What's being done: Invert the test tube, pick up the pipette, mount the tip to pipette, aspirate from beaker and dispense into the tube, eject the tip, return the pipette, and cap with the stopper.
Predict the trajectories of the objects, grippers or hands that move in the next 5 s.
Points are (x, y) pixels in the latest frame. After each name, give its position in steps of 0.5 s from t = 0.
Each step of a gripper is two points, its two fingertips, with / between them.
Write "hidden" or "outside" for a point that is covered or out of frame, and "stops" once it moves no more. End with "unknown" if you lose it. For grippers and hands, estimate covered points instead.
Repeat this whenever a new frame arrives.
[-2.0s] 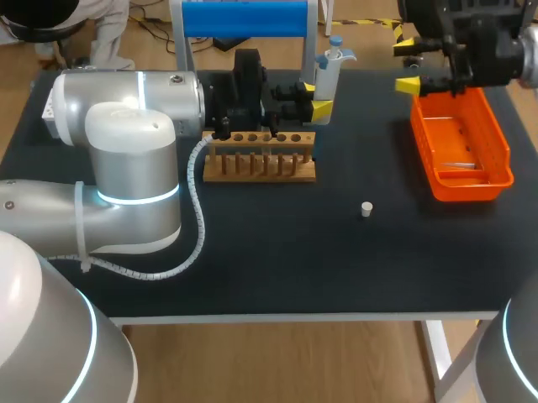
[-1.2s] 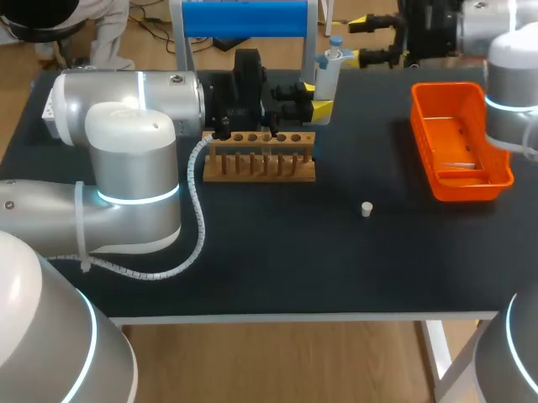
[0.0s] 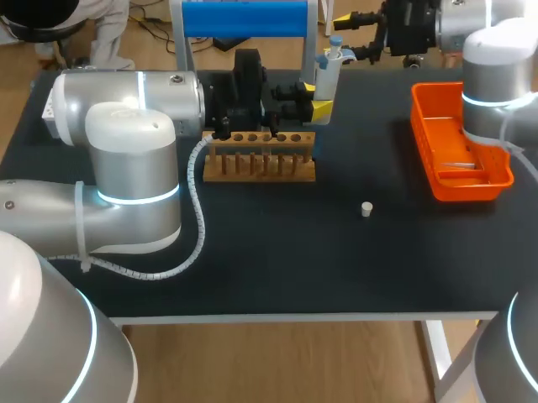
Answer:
white and blue pipette: (326, 89) (297, 88) (251, 80) (203, 66) (188, 56) (179, 45) (179, 36) (183, 32) (186, 30) (193, 27) (201, 27)
robot's left gripper: (328, 95)/(332, 103) (306, 94)/(311, 101) (250, 88)/(255, 95) (201, 72)/(206, 78) (182, 61)/(187, 67) (175, 49)/(182, 54) (178, 38)/(186, 41) (183, 29)/(191, 33) (185, 26)/(194, 28) (191, 26)/(200, 28) (197, 27)/(206, 29)

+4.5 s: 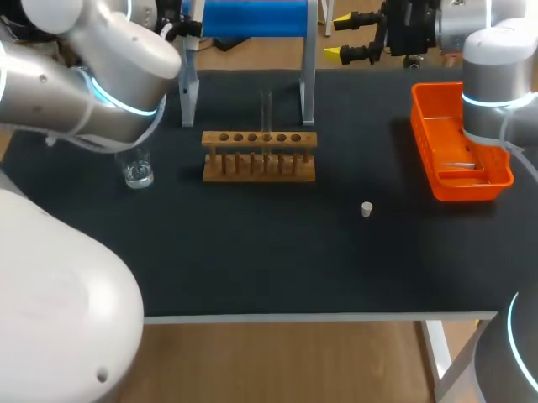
white and blue pipette: (193, 27) (201, 27) (207, 29) (209, 39) (208, 44) stops
robot's left gripper: (191, 26)/(200, 28) (197, 27)/(206, 29) (199, 34)/(208, 35) (198, 38)/(216, 41) (194, 34)/(229, 41) (206, 32)/(241, 41) (226, 56)/(257, 71) (233, 73)/(256, 96) (243, 69)/(258, 96) (253, 79)/(261, 105) (264, 87)/(272, 112)

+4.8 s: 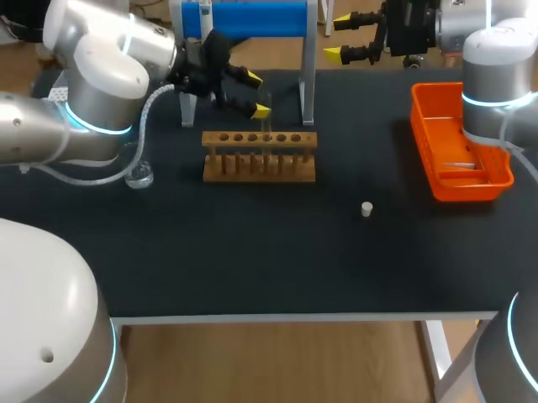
robot's left gripper: (261, 85)/(268, 110) (266, 95)/(276, 119) (266, 96)/(277, 120) (270, 98)/(280, 123) stops
robot's right gripper: (322, 52)/(330, 27) (322, 52)/(330, 27) (322, 52)/(330, 27) (322, 52)/(330, 27) (322, 52)/(330, 27) (322, 52)/(330, 27) (322, 52)/(330, 27) (322, 52)/(330, 27) (322, 52)/(330, 27) (341, 62)/(348, 35) (386, 102)/(394, 73)

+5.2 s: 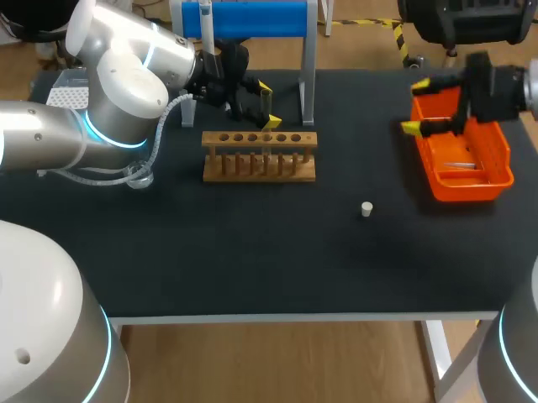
robot's right gripper: (400, 127)/(408, 95) (408, 177)/(415, 146) (393, 199)/(400, 168) (390, 199)/(397, 168) (383, 204)/(389, 174) (374, 214)/(383, 184) (367, 219)/(376, 196) (362, 217)/(372, 195) (360, 216)/(368, 198) (358, 216)/(365, 200) (356, 215)/(363, 200)

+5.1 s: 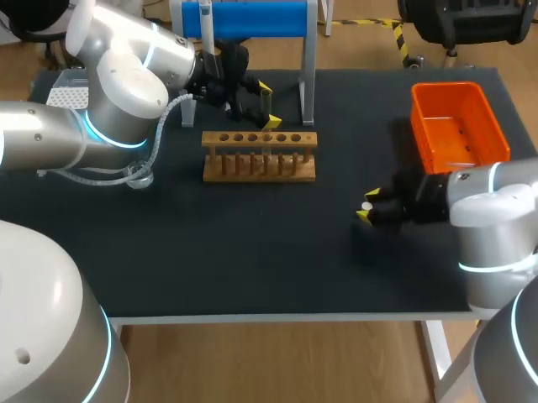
small white stopper: (367, 209) (366, 207) (366, 202) (359, 153) (348, 109) (322, 89) (300, 87) (280, 88) (274, 87) (271, 83) (269, 79)
robot's right gripper: (356, 214)/(363, 200) (357, 213)/(362, 203) (358, 206)/(361, 201) (354, 164)/(357, 158) (340, 110)/(342, 104) (314, 93)/(315, 87) (293, 93)/(293, 88) (274, 94)/(274, 88) (267, 92)/(267, 87) (265, 89)/(264, 84) (263, 82)/(262, 76)

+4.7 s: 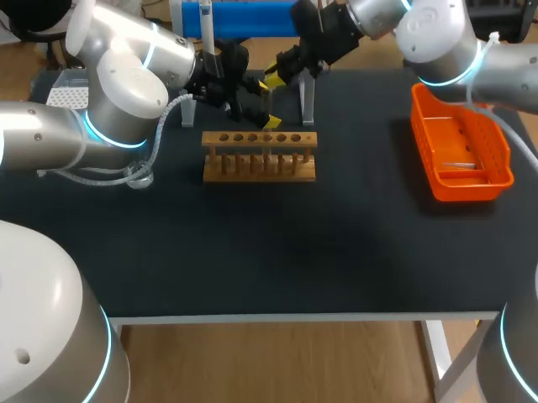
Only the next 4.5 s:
small white stopper: (270, 80) (268, 79) (267, 81) (267, 81) (267, 81) (267, 83) (267, 87) (268, 91) stops
robot's right gripper: (264, 85)/(264, 79) (262, 82)/(262, 76) (260, 83)/(260, 78) (260, 84)/(260, 78) (260, 84)/(260, 78) (260, 85)/(260, 79) (261, 90)/(261, 85) (262, 96)/(261, 91) (263, 99)/(263, 94) (264, 112)/(264, 95)

